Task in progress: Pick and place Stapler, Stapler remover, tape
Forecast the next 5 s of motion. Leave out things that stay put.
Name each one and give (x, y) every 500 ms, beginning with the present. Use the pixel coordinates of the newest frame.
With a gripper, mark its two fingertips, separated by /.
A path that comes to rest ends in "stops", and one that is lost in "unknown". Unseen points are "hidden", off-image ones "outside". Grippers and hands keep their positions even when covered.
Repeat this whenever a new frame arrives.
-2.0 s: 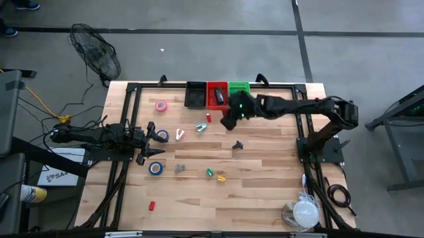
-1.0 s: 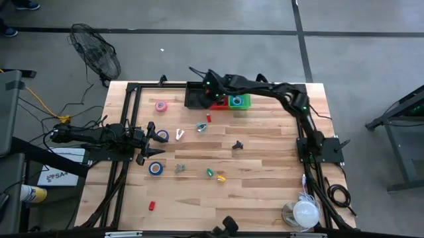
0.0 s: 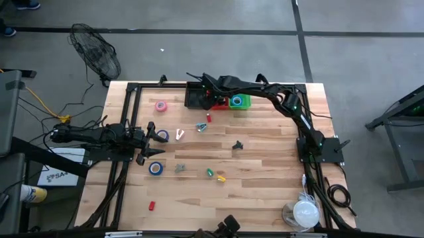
robot's right gripper: (211, 100)/(217, 96) (208, 103)/(214, 99) (205, 116)/(212, 113) (207, 119)/(213, 118) (206, 120)/(213, 118) (206, 119)/(213, 117) (204, 121)/(211, 119) (205, 121)/(210, 119) (206, 120)/(209, 119) (204, 124)/(207, 123) (207, 113)/(209, 112)

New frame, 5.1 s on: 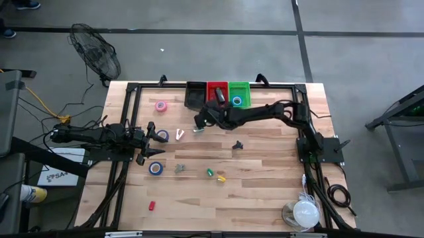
robot's right gripper: (207, 111)/(210, 110) (212, 102)/(214, 102) (211, 102)/(216, 100) (213, 106)/(218, 102) (229, 129)/(230, 122) (235, 139)/(234, 132) (239, 143)/(239, 136) (232, 148)/(231, 140) (233, 154)/(231, 143) (235, 154)/(233, 144) (237, 153)/(236, 146)

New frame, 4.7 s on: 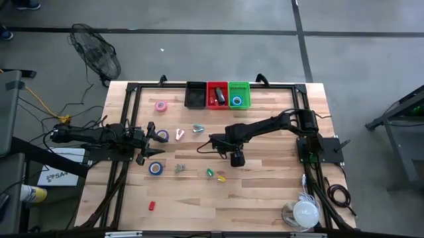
black staple remover: hidden hidden hidden hidden (186, 141) (181, 138) (178, 143) (174, 151) (173, 147) (173, 144) (174, 141)
robot's left gripper: (168, 142)/(165, 151) (168, 142)/(165, 152) (168, 142)/(165, 151) (168, 142)/(165, 151) (166, 141)/(164, 150) (166, 142)/(163, 150) (165, 142)/(162, 150) (167, 138)/(165, 147) (169, 136)/(167, 149) (172, 134)/(170, 148) (176, 133)/(174, 147)
robot's right gripper: (236, 154)/(234, 145) (237, 152)/(236, 148) (235, 151)/(235, 150) (212, 149)/(212, 148) (186, 139)/(186, 137) (180, 137)/(180, 136) (177, 144)/(177, 142) (173, 151)/(173, 149) (172, 148)/(172, 146) (172, 143)/(172, 141) (172, 143)/(173, 141)

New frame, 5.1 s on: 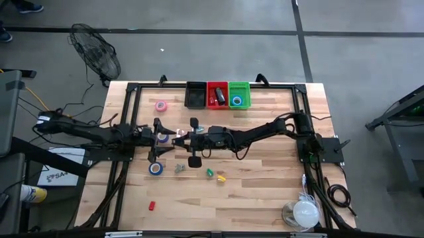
black staple remover: (174, 141) (174, 141) (175, 140) (181, 131) (179, 115) (185, 104) (194, 99) (197, 99) stops
robot's left gripper: (176, 133)/(175, 147) (178, 135)/(177, 146) (178, 139)/(178, 141) (177, 128)/(178, 130) (172, 112)/(173, 113) (185, 103)/(186, 104) (194, 98)/(195, 100) (192, 96)/(195, 99) (190, 96)/(195, 102) (181, 102)/(185, 109) (173, 110)/(177, 116)
robot's right gripper: (172, 143)/(173, 141) (173, 143)/(173, 141) (173, 141)/(173, 140) (175, 134)/(178, 125) (203, 109)/(211, 105) (202, 119)/(209, 114) (205, 124)/(212, 120) (204, 129)/(210, 124) (200, 134)/(205, 128) stops

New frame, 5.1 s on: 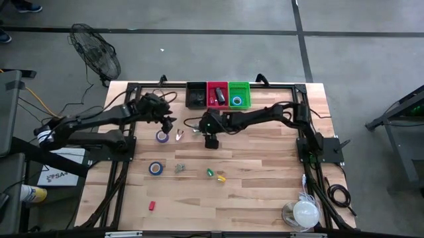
robot's left gripper: (172, 113)/(176, 119) (169, 121)/(173, 127) (179, 120)/(182, 127) (188, 119)/(192, 130) (196, 118)/(198, 131) (199, 113)/(200, 126) (199, 119)/(199, 131) (199, 122)/(199, 134) (197, 125)/(197, 134) (195, 127)/(195, 130) (198, 99)/(199, 102)
robot's right gripper: (202, 135)/(203, 125) (200, 133)/(201, 123) (210, 131)/(212, 121) (231, 133)/(232, 122) (238, 134)/(240, 124) (243, 141)/(244, 130) (243, 140)/(244, 130) (242, 140)/(243, 129) stops

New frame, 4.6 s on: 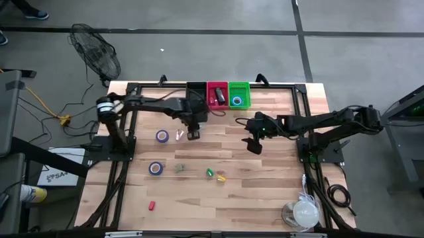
small yellow stapler: (221, 178) (221, 178) (221, 178) (221, 178) (221, 178) (221, 178) (221, 178) (221, 178) (221, 177) (220, 162) (218, 139)
robot's left gripper: (197, 123)/(197, 126) (198, 95)/(199, 98) (193, 91)/(195, 94) (192, 92)/(195, 97) (191, 91)/(196, 98) (192, 92)/(196, 99) (191, 92)/(196, 99) (191, 92)/(196, 99) (191, 92)/(196, 99) (190, 94)/(194, 101) (187, 109)/(188, 116)
robot's right gripper: (241, 140)/(244, 130) (239, 137)/(243, 128) (236, 134)/(240, 124) (235, 134)/(239, 125) (234, 146)/(236, 136) (229, 176)/(229, 164) (222, 187)/(222, 175) (221, 186)/(223, 175) (221, 182)/(222, 176) (218, 174)/(218, 172) (216, 142)/(217, 141)

